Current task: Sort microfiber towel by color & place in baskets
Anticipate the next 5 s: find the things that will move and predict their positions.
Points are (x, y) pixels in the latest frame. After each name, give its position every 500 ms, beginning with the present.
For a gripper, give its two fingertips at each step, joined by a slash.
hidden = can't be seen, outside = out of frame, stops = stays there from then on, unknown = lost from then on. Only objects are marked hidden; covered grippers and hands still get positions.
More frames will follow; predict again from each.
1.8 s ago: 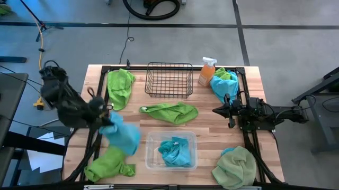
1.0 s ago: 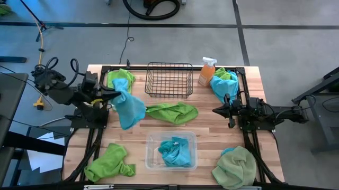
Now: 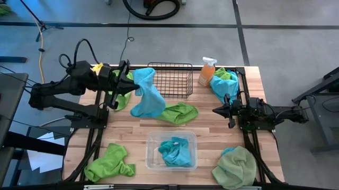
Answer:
blue microfiber towel: (148, 95) (172, 110) (180, 136) (175, 151) stops
robot's left gripper: (141, 85)/(141, 85) (165, 101)/(165, 101) (181, 135)/(181, 135) (169, 158)/(169, 158) (173, 140)/(173, 140) (176, 150)/(176, 150) (179, 151)/(179, 151) (178, 151)/(178, 151) (178, 151)/(178, 151) (181, 150)/(176, 152) (181, 148)/(174, 151)

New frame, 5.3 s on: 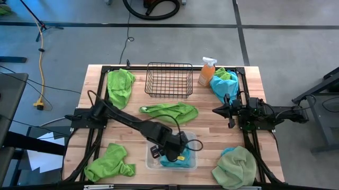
robot's left gripper: (178, 146)/(171, 150) (167, 124)/(163, 133) (144, 100)/(141, 109) (136, 92)/(134, 100) (135, 86)/(135, 92) (134, 83)/(135, 89) (136, 87)/(137, 93) stops
robot's right gripper: (212, 111)/(212, 111) (212, 111)/(212, 111) (212, 111)/(212, 111) (212, 111)/(212, 111) (219, 99)/(219, 99) (234, 81)/(234, 81) (228, 80)/(228, 80) (220, 67)/(220, 67) (226, 72)/(232, 70) (225, 84)/(231, 79) (224, 86)/(228, 80)

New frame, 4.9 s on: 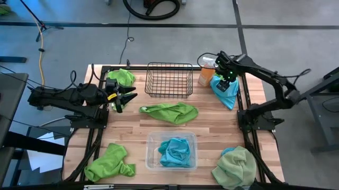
blue microfiber towel: (225, 89) (225, 89) (224, 89) (224, 90) (225, 90) (222, 72) (226, 76) (228, 81) (224, 89) (223, 97) (222, 100)
green microfiber towel: (223, 77) (223, 77) (223, 77) (222, 78) (222, 77) (225, 83) (221, 85) (218, 87) (218, 90) stops
robot's left gripper: (136, 89)/(137, 94) (136, 89)/(137, 94) (136, 89)/(137, 94) (136, 89)/(137, 94) (136, 89)/(137, 94) (136, 90)/(138, 95) (136, 90)/(138, 95) (139, 89)/(141, 94) (143, 92)/(144, 97) stops
robot's right gripper: (224, 86)/(228, 80) (222, 85)/(226, 79) (225, 91)/(229, 84) (222, 87)/(225, 83) (226, 84)/(226, 84) (231, 64)/(231, 64) (234, 56)/(234, 56) (236, 75)/(236, 75) (230, 84)/(231, 84) (227, 87)/(231, 84) (230, 101)/(236, 98)

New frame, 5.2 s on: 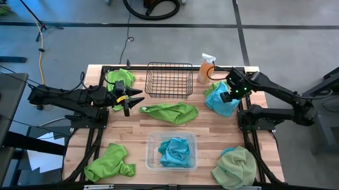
blue microfiber towel: (222, 100) (222, 99) (222, 94) (216, 77) (204, 70) (171, 77) (171, 102) (183, 107) (179, 110) (173, 123) (169, 140)
green microfiber towel: (218, 92) (218, 92) (218, 92) (218, 94) (221, 99) stops
robot's left gripper: (143, 92)/(144, 98) (143, 92)/(144, 98) (143, 92)/(144, 98) (143, 91)/(144, 97) (142, 89)/(143, 95) (130, 78)/(131, 86) (139, 84)/(139, 92) (147, 88)/(148, 95) (150, 90)/(150, 97) (148, 85)/(148, 92) (148, 84)/(148, 92)
robot's right gripper: (225, 101)/(231, 99) (225, 99)/(228, 98) (230, 84)/(230, 84) (227, 69)/(227, 69) (211, 59)/(211, 59) (176, 69)/(176, 69) (178, 91)/(178, 91) (188, 95)/(188, 95) (182, 100)/(182, 100) (183, 122)/(183, 122) (168, 143)/(168, 143)

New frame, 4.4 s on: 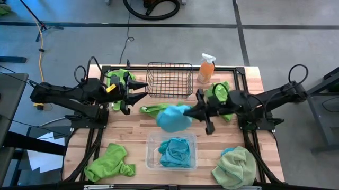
blue microfiber towel: (174, 118) (170, 136) (167, 151) (170, 151) (173, 151) (175, 151) stops
robot's right gripper: (183, 114)/(183, 114) (170, 138)/(170, 138) (175, 151)/(175, 151) (178, 149)/(178, 149) (174, 153)/(174, 153) (172, 154)/(172, 154) (170, 153)/(170, 153) (168, 154)/(171, 153) (164, 157)/(174, 154) (164, 154)/(174, 150) (171, 140)/(180, 134)

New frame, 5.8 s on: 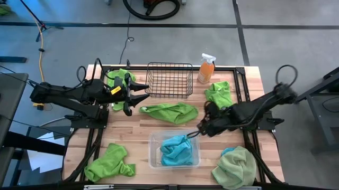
green microfiber towel: (171, 112) (171, 112) (171, 113) (171, 113) (171, 113) (172, 114) (176, 113) (183, 106) (189, 100) (184, 99) (174, 90)
robot's left gripper: (149, 87)/(150, 95) (149, 88)/(149, 94) (149, 87)/(149, 93) (149, 87)/(149, 93) (150, 90)/(149, 97) (150, 90)/(149, 97) (144, 86)/(143, 94) (140, 79)/(140, 87) (140, 77)/(141, 85) stops
robot's right gripper: (202, 121)/(209, 117) (196, 115)/(199, 109) (179, 112)/(185, 108) (171, 113)/(178, 111) (172, 117)/(179, 116) (177, 118)/(177, 118) (176, 110)/(176, 110) (184, 96)/(184, 96) (199, 101)/(199, 101) (193, 99)/(193, 99) (179, 78)/(179, 78)

